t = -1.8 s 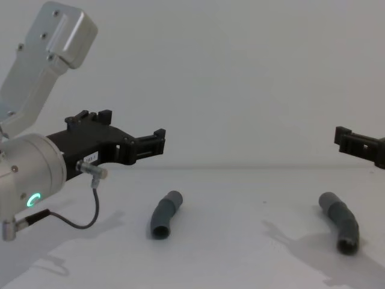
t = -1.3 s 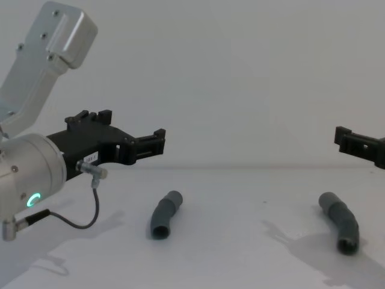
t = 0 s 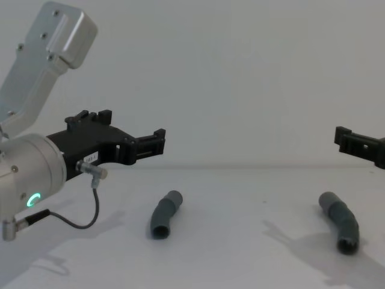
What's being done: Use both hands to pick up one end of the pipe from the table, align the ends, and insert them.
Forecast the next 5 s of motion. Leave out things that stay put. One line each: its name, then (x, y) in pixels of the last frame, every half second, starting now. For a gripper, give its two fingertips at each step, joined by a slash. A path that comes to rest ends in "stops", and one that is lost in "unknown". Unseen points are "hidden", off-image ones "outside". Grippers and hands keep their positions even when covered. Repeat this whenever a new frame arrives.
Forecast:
robot's left gripper: (110, 114)/(160, 135) (110, 114)/(160, 135) (110, 114)/(160, 135) (110, 114)/(161, 135) (119, 114)/(169, 131) (127, 107)/(178, 115) (124, 121)/(176, 125) (124, 139)/(176, 145) (133, 158)/(184, 166) (135, 169)/(185, 177) (129, 185)/(178, 193)

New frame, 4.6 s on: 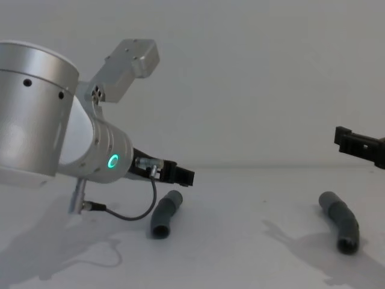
robot's left gripper: (135, 172)/(184, 180) (128, 188)/(177, 196) (128, 201)/(175, 207) (141, 201)/(188, 208) (145, 205)/(191, 213) (148, 207)/(192, 215) (150, 209)/(191, 217) (152, 210)/(190, 217) (154, 211)/(188, 217) (156, 212)/(185, 217) (158, 212)/(183, 217)

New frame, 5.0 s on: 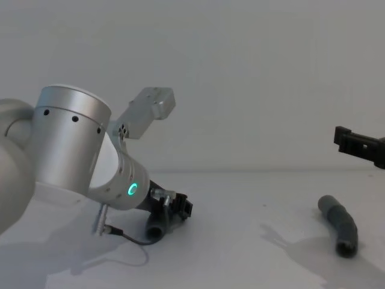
gray hose with white connector: (165, 214) (166, 214) (166, 214) (166, 214) (171, 210) (183, 198) (196, 173) (199, 168) (199, 161) (200, 154) (197, 149)
robot's left gripper: (158, 212)/(183, 217) (160, 213)/(180, 216) (162, 213)/(178, 216) (162, 213)/(178, 216) (166, 208)/(182, 212) (186, 192)/(201, 196) (204, 166)/(217, 173) (211, 163)/(221, 172) (209, 159)/(216, 171) (216, 147)/(222, 159) (213, 146)/(217, 158)

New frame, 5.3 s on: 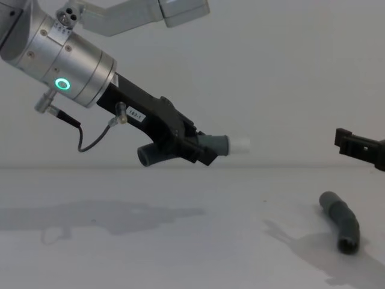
robot's right gripper: (337, 134)/outside (340, 158)/outside (342, 184)/outside (331, 187)/(380, 178) (301, 182)/(344, 163) (297, 191)/(335, 169) (310, 188)/(349, 168) (316, 194)/(357, 176) (312, 199)/(354, 184) (311, 208)/(354, 194) (312, 213)/(355, 199)

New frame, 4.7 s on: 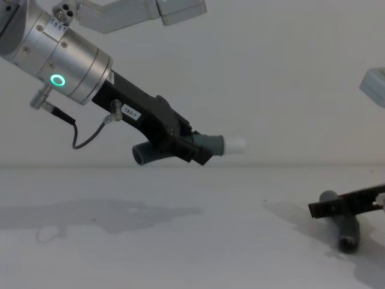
gray hose with gray socket: (342, 221) (342, 221) (342, 221) (344, 222) (346, 223) (346, 219) (340, 202) (332, 177) (326, 156) (327, 144) (333, 141)
robot's right gripper: (311, 209)/(354, 195) (313, 215)/(356, 202) (314, 219)/(356, 205) (322, 216)/(346, 208) (330, 214)/(341, 211) (329, 213)/(339, 209) (318, 194)/(327, 189) (308, 172)/(315, 164) (299, 154)/(303, 143) (298, 149)/(298, 136) (310, 150)/(306, 137)

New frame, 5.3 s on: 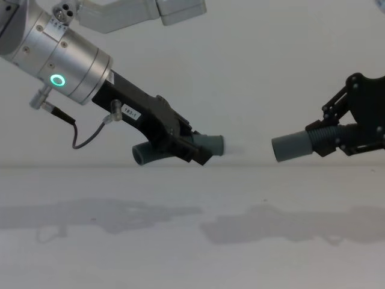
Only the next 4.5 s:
gray hose with gray socket: (339, 139) (332, 139) (325, 139) (319, 140) (316, 140) (314, 140) (313, 139) (310, 138) (304, 138) (297, 136)
robot's right gripper: (313, 149)/(308, 135) (307, 149)/(302, 136) (300, 149)/(296, 136) (293, 148)/(288, 135) (290, 149)/(286, 136) (289, 149)/(285, 136) (288, 148)/(284, 136) (287, 147)/(282, 134) (280, 146)/(276, 134) (271, 145)/(267, 133)

